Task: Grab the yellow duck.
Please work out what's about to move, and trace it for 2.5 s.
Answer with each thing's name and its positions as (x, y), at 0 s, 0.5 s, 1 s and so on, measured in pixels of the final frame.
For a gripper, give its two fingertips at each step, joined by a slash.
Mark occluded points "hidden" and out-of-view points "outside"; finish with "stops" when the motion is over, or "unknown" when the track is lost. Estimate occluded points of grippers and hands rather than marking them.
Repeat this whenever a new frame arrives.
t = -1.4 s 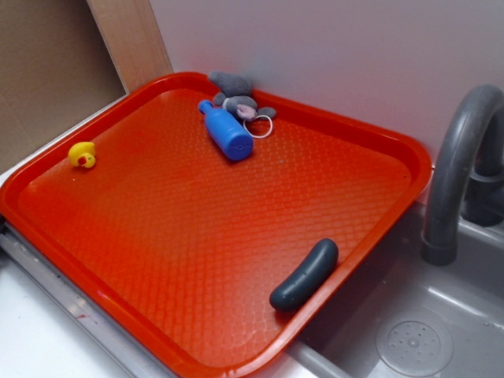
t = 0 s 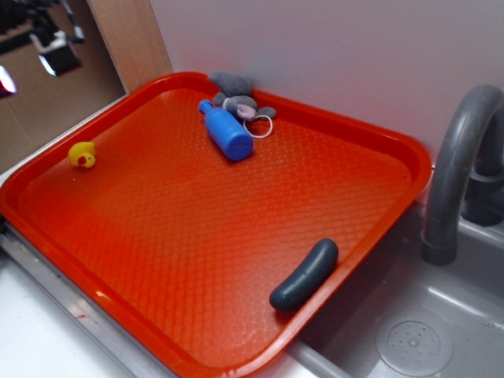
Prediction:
yellow rubber duck: (82, 155) (84, 154) (85, 152) (91, 149) (95, 144) (87, 115)
robot's right gripper: (2, 92)/(58, 70) (48, 134)/(102, 119) (42, 162)/(96, 149) (68, 156)/(117, 143) (77, 151)/(112, 145) (70, 104)/(96, 101)

